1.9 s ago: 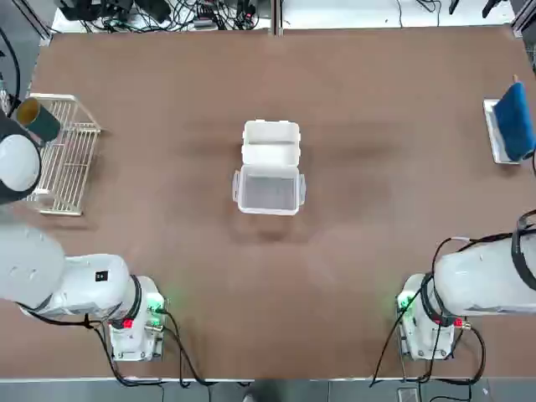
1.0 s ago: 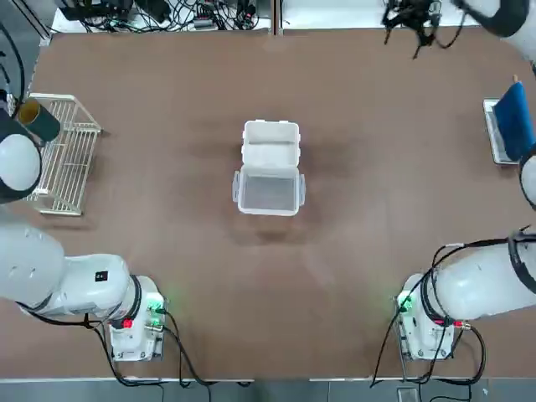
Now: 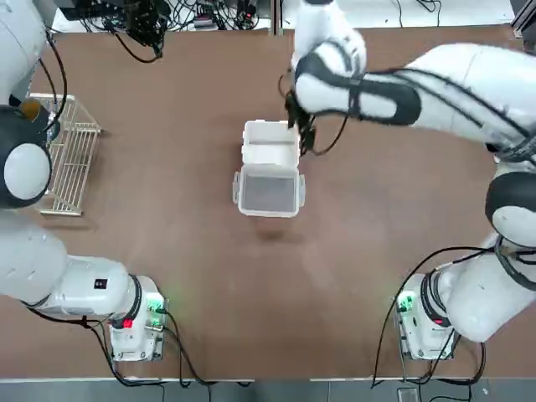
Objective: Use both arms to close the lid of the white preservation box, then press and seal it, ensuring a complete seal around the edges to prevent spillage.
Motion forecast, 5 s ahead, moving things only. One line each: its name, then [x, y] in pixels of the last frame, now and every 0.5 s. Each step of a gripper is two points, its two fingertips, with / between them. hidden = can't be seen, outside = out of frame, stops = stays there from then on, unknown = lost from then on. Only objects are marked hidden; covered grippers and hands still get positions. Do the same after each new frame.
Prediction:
white plastic box with hinged lid: [270, 168] [270, 169] [270, 170] [270, 170] [269, 169] [269, 168] [269, 166] [269, 160] [269, 155] [269, 151] [270, 147]
left gripper: [157, 57]/[162, 56] [173, 75]/[176, 74] [171, 80]/[174, 78] [169, 83]/[172, 82] [169, 81]/[172, 80] [169, 79]/[172, 78] [168, 78]/[172, 76] [168, 77]/[172, 75] [168, 76]/[172, 75] [170, 78]/[173, 76] [171, 79]/[175, 78]
right gripper: [290, 129]/[301, 156] [272, 186]/[279, 213] [271, 200]/[275, 220] [270, 211]/[272, 225] [269, 210]/[272, 220] [269, 209]/[271, 216] [269, 205]/[270, 209] [268, 190]/[270, 193] [268, 174]/[270, 177] [270, 153]/[272, 156] [272, 131]/[274, 134]

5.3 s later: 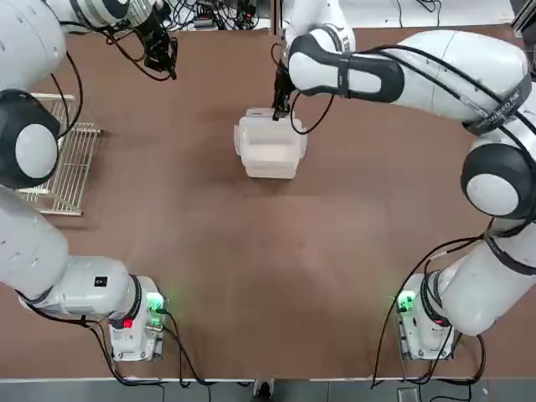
left gripper: [173, 80]/[176, 79] [187, 95]/[190, 94] [201, 110]/[204, 108] [212, 122]/[215, 120] [222, 133]/[225, 131] [231, 142]/[234, 140] [233, 142]/[237, 140] [236, 142]/[239, 141] stops

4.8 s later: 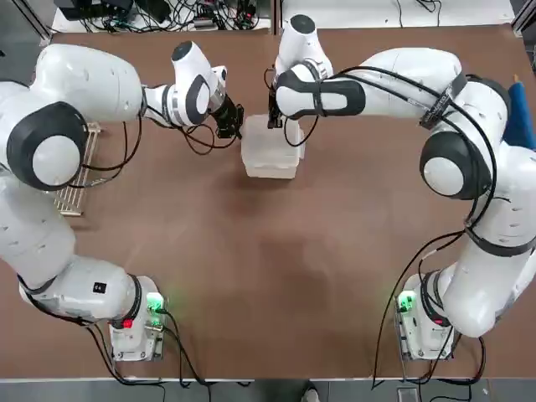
left gripper: [238, 140]/[241, 138] [238, 140]/[241, 138] [239, 140]/[242, 138] [239, 140]/[242, 138] [239, 140]/[242, 138] [239, 140]/[242, 139] [239, 141]/[242, 139] [239, 143]/[242, 141] [240, 145]/[243, 143] [239, 145]/[242, 143] [237, 126]/[240, 124]
right gripper: [269, 126]/[271, 129] [269, 126]/[271, 129] [269, 126]/[271, 129] [269, 126]/[271, 129] [269, 126]/[271, 129] [269, 126]/[271, 129] [269, 126]/[271, 129] [269, 126]/[271, 129] [269, 126]/[271, 129] [269, 126]/[271, 129] [271, 111]/[272, 114]

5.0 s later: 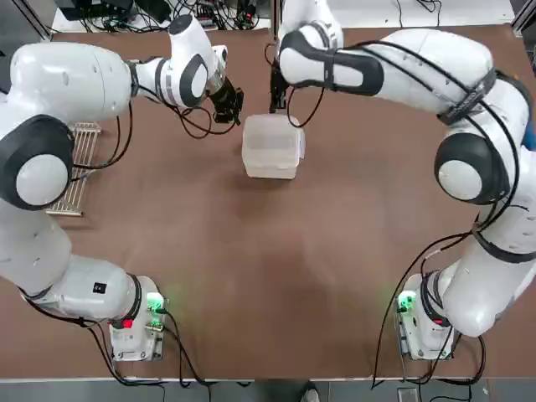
left gripper: [237, 126]/[240, 124] [255, 124]/[259, 122] [280, 137]/[283, 135] [286, 135]/[290, 133] [287, 134]/[290, 132] [287, 134]/[291, 132] [287, 134]/[291, 132] [287, 134]/[291, 132] [287, 134]/[291, 132] [287, 132]/[290, 130] [271, 120]/[274, 118]
right gripper: [271, 111]/[272, 114] [307, 112]/[310, 115] [312, 137]/[314, 141] [309, 145]/[312, 148] [304, 144]/[307, 147] [302, 145]/[304, 148] [302, 148]/[305, 151] [301, 148]/[303, 151] [300, 148]/[302, 151] [302, 139]/[304, 142] [307, 101]/[310, 103]

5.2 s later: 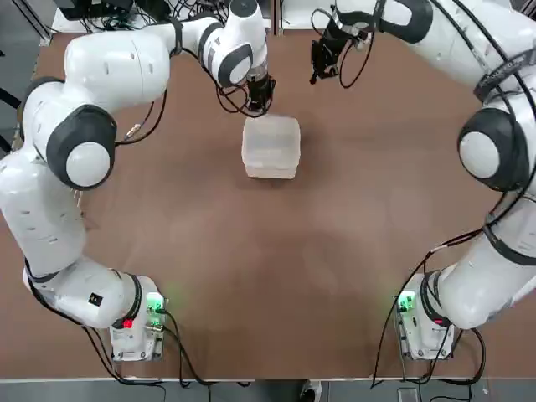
left gripper: [263, 114]/[266, 112] [253, 128]/[256, 126] [249, 130]/[252, 128] [249, 131]/[252, 129] [249, 131]/[253, 130] [250, 131]/[253, 130] [250, 131]/[253, 130] [250, 131]/[253, 130] [250, 131]/[253, 130] [250, 131]/[253, 130] [246, 116]/[249, 114]
right gripper: [310, 82]/[312, 85] [291, 86]/[293, 88] [278, 105]/[280, 107] [274, 113]/[276, 114] [273, 114]/[276, 116] [273, 116]/[275, 117] [272, 116]/[274, 117] [271, 116]/[273, 117] [271, 116]/[274, 117] [271, 116]/[274, 118] [274, 110]/[277, 113]

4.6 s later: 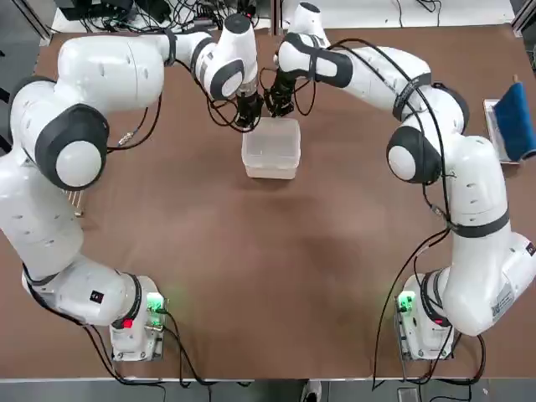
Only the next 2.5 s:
left gripper: [250, 131]/[253, 130] [245, 112]/[248, 111] [224, 77]/[234, 71] outside outside outside
right gripper: [271, 116]/[274, 118] [275, 109]/[277, 111] [298, 53]/[304, 58] [349, 37]/[364, 40] [399, 20]/[424, 23] [440, 8]/[472, 9]

